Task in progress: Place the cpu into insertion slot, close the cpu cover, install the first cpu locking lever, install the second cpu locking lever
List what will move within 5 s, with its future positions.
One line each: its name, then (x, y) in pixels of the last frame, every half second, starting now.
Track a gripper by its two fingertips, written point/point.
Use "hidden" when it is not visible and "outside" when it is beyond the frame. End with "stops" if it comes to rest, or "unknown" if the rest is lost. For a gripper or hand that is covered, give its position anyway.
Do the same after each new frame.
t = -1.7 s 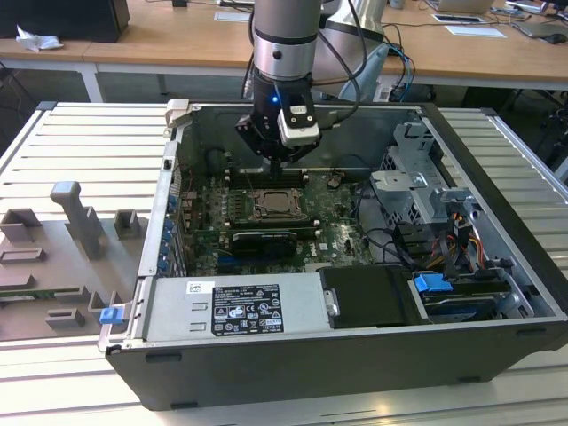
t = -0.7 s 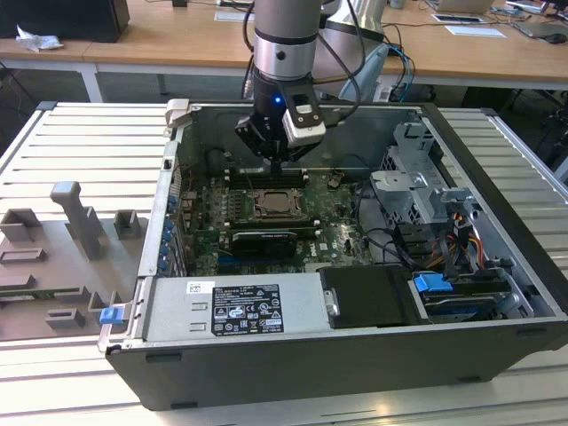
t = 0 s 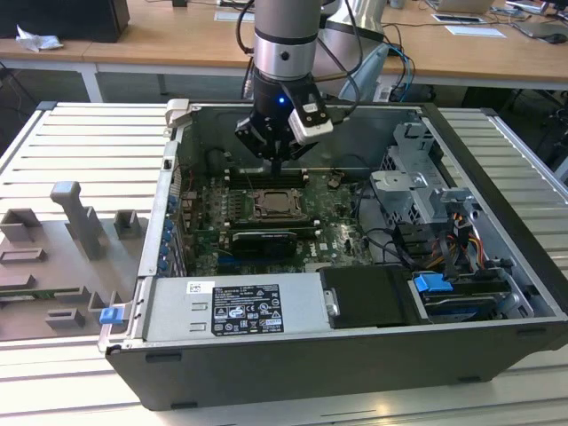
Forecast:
gripper: (277, 179)/(276, 179) (276, 179)/(276, 179) (272, 179)/(272, 179) (263, 179)/(263, 179) (260, 179)/(260, 179) (249, 180)/(248, 180) (242, 180)/(242, 180) (238, 178)/(237, 178) (236, 175)/(236, 175) (237, 172)/(237, 172) (243, 172)/(242, 172)

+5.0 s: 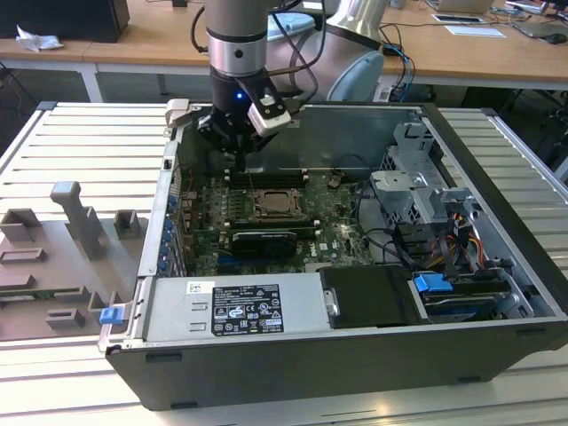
metal cpu locking lever: (251, 180) (252, 180) (253, 179) (254, 179) (258, 180) (269, 182) stops
gripper: (243, 172)/(242, 172) (248, 172)/(247, 172) (249, 173)/(248, 173) (250, 173)/(250, 173) (253, 173)/(252, 173) (259, 173)/(258, 173) (265, 173)/(265, 173) (268, 174)/(268, 174) (277, 177)/(277, 177) stops

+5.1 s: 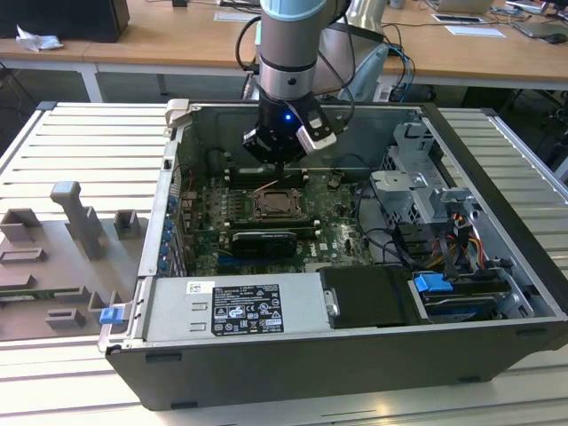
gripper: (279, 179)/(278, 179) (281, 180)/(281, 180) (283, 181)/(283, 182) (285, 184)/(285, 184) stops

